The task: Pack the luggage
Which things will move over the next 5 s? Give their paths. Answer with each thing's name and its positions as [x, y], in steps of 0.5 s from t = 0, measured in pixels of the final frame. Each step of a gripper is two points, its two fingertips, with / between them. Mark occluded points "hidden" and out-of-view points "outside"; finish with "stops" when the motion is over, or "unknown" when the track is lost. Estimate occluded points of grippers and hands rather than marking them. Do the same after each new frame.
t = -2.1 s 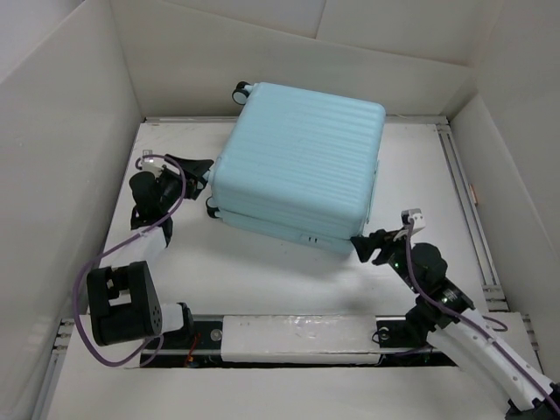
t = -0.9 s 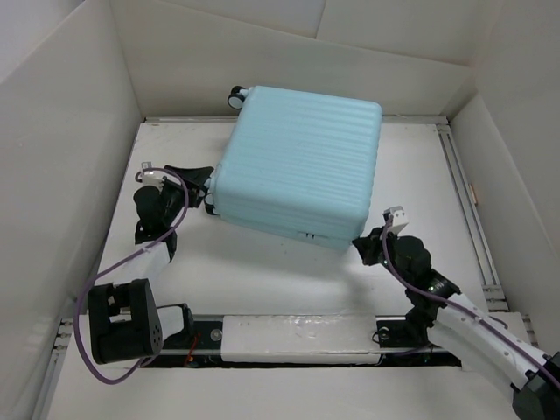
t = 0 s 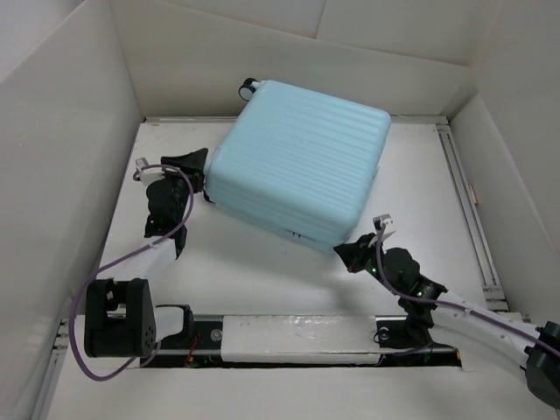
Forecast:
light blue suitcase: [297, 164] [301, 166] [310, 174] [315, 179] [302, 173] [293, 170] [290, 170] [289, 168] [305, 164] stops
robot's left gripper: [207, 163]/[208, 150] [208, 164]/[210, 152] [214, 168]/[215, 155] [218, 167]/[220, 155] [223, 201]/[225, 193] [214, 203]/[217, 197] [211, 200]/[212, 191] [206, 190]/[206, 181] [224, 191]/[228, 181] stops
robot's right gripper: [332, 247]/[332, 247] [333, 254]/[333, 254] [331, 267]/[331, 267] [338, 271]/[338, 271] [371, 225]/[371, 225] [359, 229]/[359, 229] [355, 235]/[355, 235] [346, 240]/[346, 240] [331, 249]/[334, 245] [361, 241]/[378, 242] [374, 227]/[396, 233]

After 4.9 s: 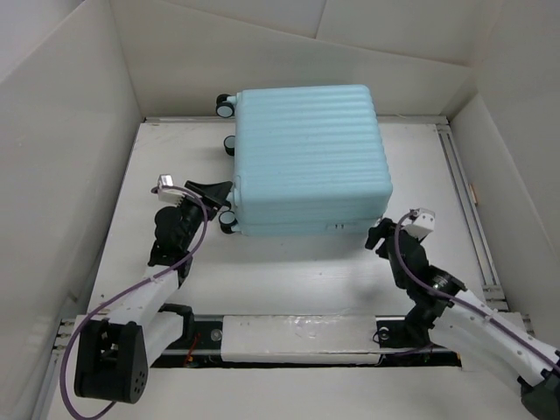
light blue suitcase: [308, 163] [307, 161] [307, 160] [307, 159] [313, 157] [327, 155] [324, 160] [315, 165] stops
robot's left gripper: [222, 192]/[230, 183] [220, 190]/[225, 182] [220, 189]/[226, 181] [220, 190]/[226, 182] [222, 185]/[228, 178] [263, 195]/[270, 190] [249, 195]/[256, 190] [225, 192]/[230, 186] stops
robot's right gripper: [371, 228]/[393, 235] [371, 216]/[382, 216] [378, 213]/[382, 213] [378, 212]/[378, 212] [360, 223]/[360, 223] [293, 244]/[293, 244] [382, 217]/[395, 221] [377, 226]/[385, 227] [371, 219]/[384, 218] [370, 220]/[381, 218] [365, 226]/[375, 225]

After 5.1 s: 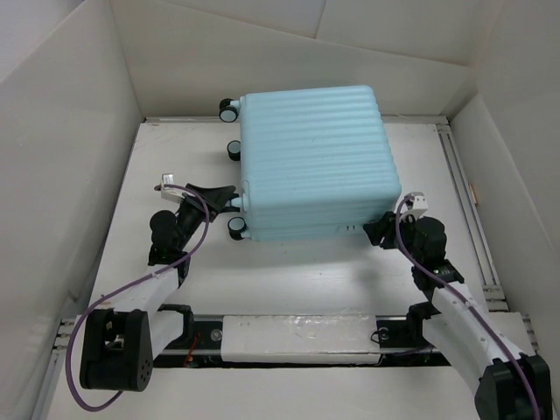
light blue suitcase: [315, 165] [315, 164] [329, 165] [350, 170] [352, 171] [356, 178] [358, 182] [358, 182] [358, 182] [349, 184] [299, 166]
robot's left gripper: [228, 192]/[233, 186] [229, 192]/[233, 186] [240, 188]/[246, 183] [274, 196]/[281, 191] [271, 204]/[278, 199] [297, 209]/[313, 211] [240, 173]/[252, 158] [250, 147]/[262, 130] [260, 136]/[265, 128] [244, 153]/[247, 144] [197, 185]/[203, 175]
robot's right gripper: [364, 225]/[374, 225] [364, 222]/[367, 222] [363, 228]/[363, 228] [294, 240]/[294, 240] [281, 242]/[281, 242] [309, 275]/[323, 267] [319, 282]/[332, 273] [316, 286]/[330, 277] [323, 279]/[338, 270] [343, 257]/[363, 254] [350, 217]/[367, 214]

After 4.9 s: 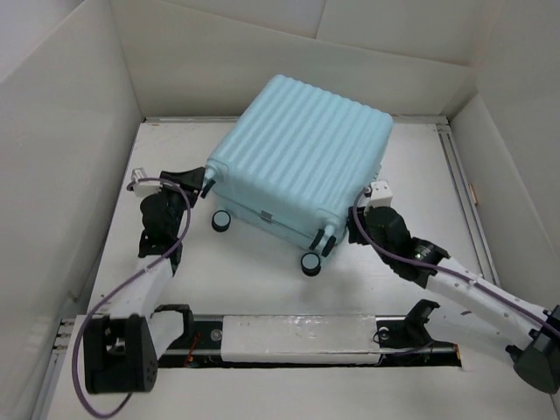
light blue suitcase: [299, 166] [299, 166] [297, 165] [299, 165] [300, 164] [301, 164] [300, 162] [298, 161] [301, 163] [290, 153] [283, 156]
robot's left gripper: [199, 178]/[204, 168] [206, 197]/[215, 189] [206, 198]/[215, 191] [210, 200]/[219, 193] [209, 199]/[220, 192] [211, 195]/[221, 188] [208, 194]/[219, 187] [210, 194]/[221, 188] [213, 194]/[221, 187] [228, 196]/[230, 195] [242, 212]/[243, 212]
robot's right gripper: [346, 223]/[364, 219] [355, 237]/[355, 237] [347, 235]/[356, 233] [347, 243]/[358, 241] [350, 247]/[361, 247] [350, 242]/[362, 241] [352, 232]/[358, 232] [355, 230]/[355, 230] [334, 245]/[334, 245] [277, 234]/[277, 234] [276, 250]/[287, 248]

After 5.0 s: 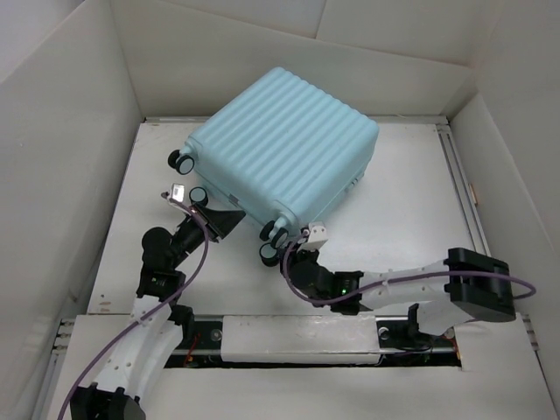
light blue suitcase: [283, 156] [283, 156] [283, 155] [295, 156] [313, 153] stops
robot's left gripper: [242, 211]/[243, 211] [241, 232]/[245, 232] [236, 237]/[246, 238] [236, 227]/[247, 227] [298, 231]/[322, 240] [237, 222]/[270, 219] [232, 211]/[264, 206] [245, 201]/[272, 198] [250, 196]/[271, 194] [255, 197]/[271, 196] [258, 197]/[273, 196]
robot's right gripper: [278, 248]/[285, 247] [272, 255]/[299, 246] [272, 234]/[279, 234] [340, 228]/[345, 228] [382, 215]/[386, 216] [391, 204]/[414, 209] [381, 232]/[389, 233] [372, 219]/[383, 220] [376, 208]/[387, 209] [378, 204]/[382, 204] [381, 205]/[381, 205]

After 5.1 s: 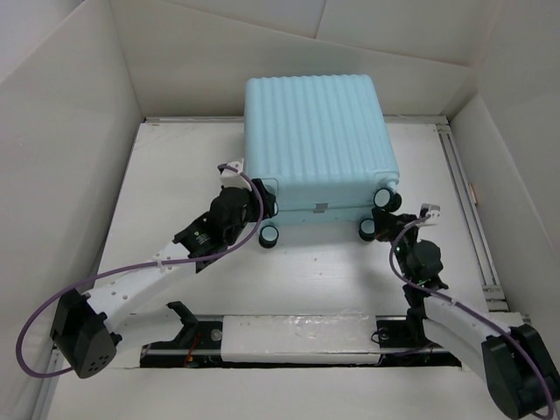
robot's left gripper: [259, 197]/[274, 196] [260, 197]/[274, 196] [258, 199]/[273, 197] [260, 199]/[274, 197] [259, 199]/[274, 197] [262, 199]/[276, 198] [277, 204]/[291, 203] [284, 211]/[298, 210] [291, 216]/[308, 216] [260, 192]/[281, 194] [257, 256]/[269, 257]
robot's right gripper: [374, 207]/[374, 207] [371, 215]/[383, 218] [373, 214]/[386, 219] [373, 206]/[381, 207] [376, 200]/[376, 200] [348, 211]/[348, 211] [277, 228]/[277, 228] [257, 230]/[257, 230] [255, 235]/[255, 235] [253, 298]/[269, 286] [277, 293]/[302, 283]

